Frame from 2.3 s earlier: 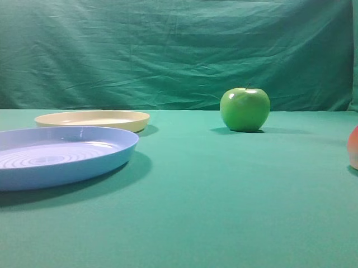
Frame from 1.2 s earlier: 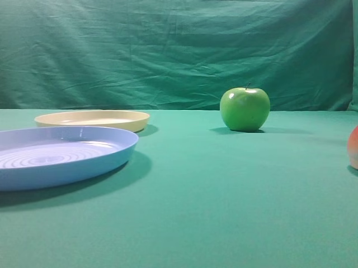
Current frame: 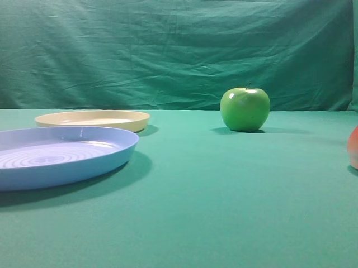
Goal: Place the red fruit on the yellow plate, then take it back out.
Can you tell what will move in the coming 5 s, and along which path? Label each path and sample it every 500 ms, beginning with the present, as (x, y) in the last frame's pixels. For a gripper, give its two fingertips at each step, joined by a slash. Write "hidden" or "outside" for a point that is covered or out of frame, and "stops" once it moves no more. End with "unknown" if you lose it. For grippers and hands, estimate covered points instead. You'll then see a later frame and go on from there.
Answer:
red fruit: (355, 147) (355, 147) (355, 147) (355, 147) (355, 146) (283, 111) (188, 65) (127, 68) (103, 107) (97, 112) (97, 112)
black robot gripper: outside outside outside (351, 130)/(357, 126) (354, 151)/(357, 143) (278, 121)/(288, 111) (178, 71)/(196, 62) (113, 73)/(139, 66) (89, 108)/(122, 102) (95, 71)/(136, 71) outside

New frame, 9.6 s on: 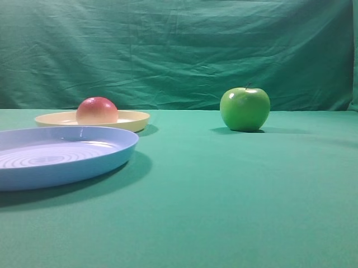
red fruit: (97, 112) (97, 112) (97, 112) (97, 112) (97, 112) (97, 112) (97, 112) (96, 112) (113, 52) hidden hidden
black robot gripper: outside outside outside outside (131, 48)/(139, 52) (89, 69)/(125, 74) (74, 96)/(120, 98) (81, 111)/(113, 106) (103, 52)/(127, 47) outside outside

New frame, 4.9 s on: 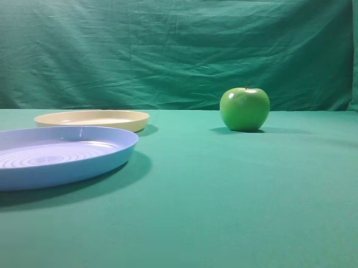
red fruit: hidden hidden (356, 92) (356, 139) (357, 146) stops
black robot gripper: outside outside outside (353, 126)/(357, 129) (340, 108)/(357, 106) outside outside outside outside outside outside

